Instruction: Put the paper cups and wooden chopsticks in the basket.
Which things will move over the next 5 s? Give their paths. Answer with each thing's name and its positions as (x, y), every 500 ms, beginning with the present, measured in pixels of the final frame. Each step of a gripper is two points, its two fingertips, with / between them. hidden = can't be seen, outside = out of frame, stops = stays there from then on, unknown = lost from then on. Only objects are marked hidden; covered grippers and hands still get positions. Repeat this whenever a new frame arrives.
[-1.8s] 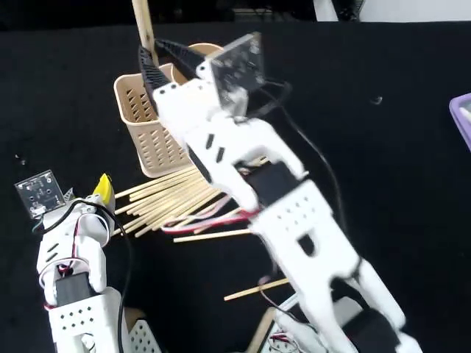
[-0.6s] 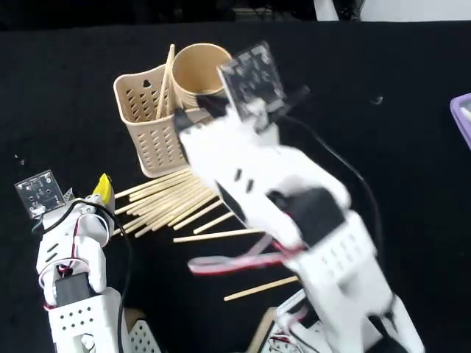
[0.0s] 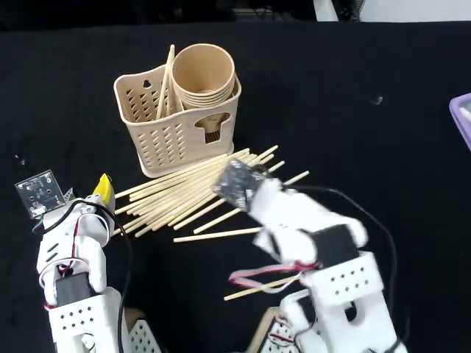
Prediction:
wooden chopstick: (284, 282) (284, 282) (283, 281) (275, 272) (243, 243) (244, 235) (244, 235) (244, 235) (242, 235) (231, 235) (225, 233)
wooden chopstick: (235, 233) (235, 233) (235, 233) (235, 230) (239, 217) (239, 217) (239, 217) (239, 217) (237, 220) (226, 233) (223, 231)
right gripper: (262, 224)/(278, 204) (331, 275)/(340, 254) (329, 280)/(336, 262) (322, 278)/(327, 261) (292, 254)/(296, 234) (267, 238)/(275, 219) (259, 237)/(265, 216) (250, 237)/(257, 216) (228, 239)/(235, 219) (226, 239)/(230, 228) (222, 236)/(227, 228)

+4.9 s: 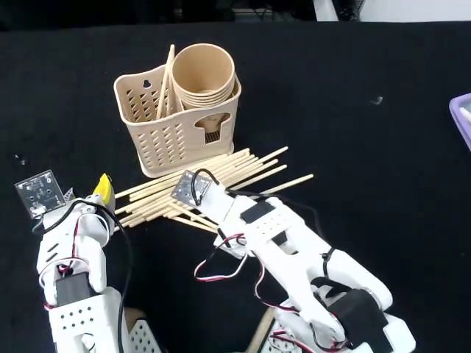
wooden chopstick: (227, 234) (219, 231) (204, 211) (156, 118) (128, 47) (139, 71) (145, 109) stops
wooden chopstick: (224, 231) (218, 230) (202, 212) (153, 115) (125, 45) (134, 71) (147, 113) (149, 115) stops
left gripper: (105, 174)/(109, 177) (105, 176)/(110, 179) (106, 178)/(110, 181) (106, 178)/(110, 181) (106, 178)/(110, 181) (106, 178)/(110, 181) (106, 178)/(110, 181) (106, 178)/(110, 181) (110, 187)/(114, 190) (107, 178)/(114, 184) (108, 171)/(118, 180)
right gripper: (222, 235)/(227, 227) (223, 237)/(228, 230) (216, 223)/(221, 216) (169, 135)/(178, 127) (120, 46)/(132, 40) (128, 54)/(147, 44) (138, 68)/(166, 56) (186, 137)/(210, 125) (241, 161)/(264, 155) (268, 158)/(291, 155) (269, 157)/(293, 155)

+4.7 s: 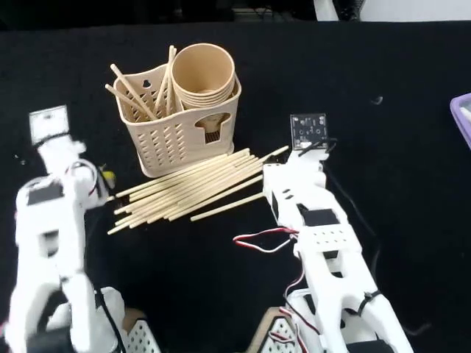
wooden chopstick: (194, 193) (194, 193) (194, 193) (193, 196) (189, 204) (188, 207) stops
pile of wooden chopsticks: (195, 188) (195, 188) (195, 189) (196, 190) (198, 194) (199, 195) (200, 195) stops
left gripper: (103, 168)/(113, 176) (111, 172)/(121, 183) (119, 177)/(130, 189) (125, 186)/(136, 199) (128, 199)/(140, 213) (144, 210)/(158, 229) (152, 204)/(172, 222) (155, 208)/(173, 226) (149, 215)/(159, 229) (128, 224)/(138, 241) (139, 218)/(156, 239)

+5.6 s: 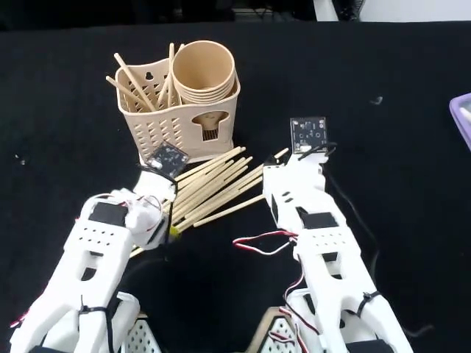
wooden chopstick: (185, 210) (185, 210) (185, 212) (184, 214) (179, 219) (172, 224) (175, 221) (180, 215) (189, 206) (197, 196) (211, 206)
pile of wooden chopsticks: (204, 194) (204, 194) (204, 195) (204, 196) (201, 200) (198, 204) (199, 202) (200, 200) (201, 195) (201, 191) (201, 190)
left gripper: (153, 210)/(177, 235) (153, 212)/(177, 240) (153, 217)/(173, 241) (153, 221)/(169, 242) (150, 229)/(162, 247) (146, 233)/(156, 248) (151, 226)/(160, 239) (155, 220)/(162, 231) (156, 212)/(163, 223) (157, 205)/(164, 215) (155, 200)/(163, 210)

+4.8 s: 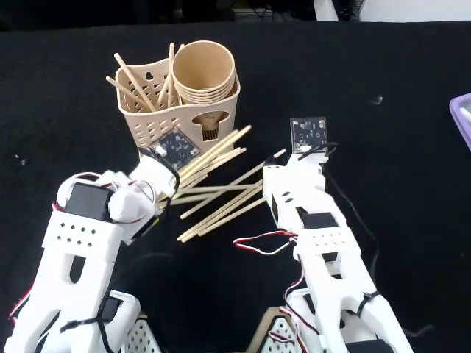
wooden chopstick: (202, 190) (224, 230) (226, 238) (224, 238) (223, 238) (223, 239) (222, 238) (220, 242) (221, 241) (225, 234) (228, 227)
pile of wooden chopsticks: (202, 188) (199, 192) (195, 195) (192, 197) (191, 197) stops
left gripper: (158, 200)/(165, 210) (152, 199)/(160, 210) (144, 208)/(153, 222) (132, 214)/(144, 231) (116, 213)/(131, 232) (101, 212)/(118, 232) (96, 215)/(115, 236) (97, 218)/(117, 239) stops
right gripper: (270, 157)/(293, 155) (270, 157)/(293, 155) (270, 157)/(293, 155) (265, 170)/(286, 165) (253, 204)/(268, 189) (240, 238)/(250, 213) (232, 245)/(240, 216) (231, 246)/(237, 216) (230, 245)/(235, 217) (228, 238)/(233, 215) (227, 232)/(231, 213)

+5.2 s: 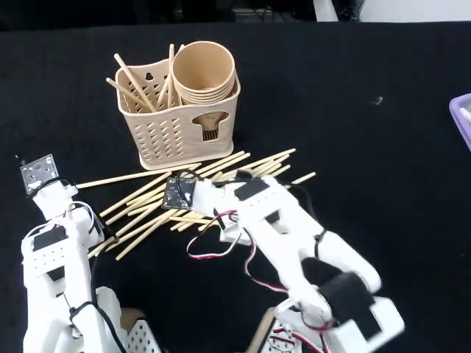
wooden chopstick: (257, 201) (246, 221) (233, 231) (205, 192) (161, 114) (130, 47) (122, 33) (128, 50) (139, 84) (146, 100) (146, 100)
wooden chopstick: (230, 224) (229, 230) (225, 228) (201, 190) (156, 114) (132, 56) (125, 45) (132, 76) (136, 104) (134, 108) (134, 108)
right gripper: (226, 229)/(230, 212) (227, 235)/(231, 222) (226, 234)/(230, 225) (207, 199)/(213, 190) (161, 122)/(169, 113) (115, 44)/(129, 35) (100, 16)/(116, 8) (118, 47)/(136, 37) (162, 119)/(185, 102) (205, 184)/(223, 165) (232, 215)/(247, 195)

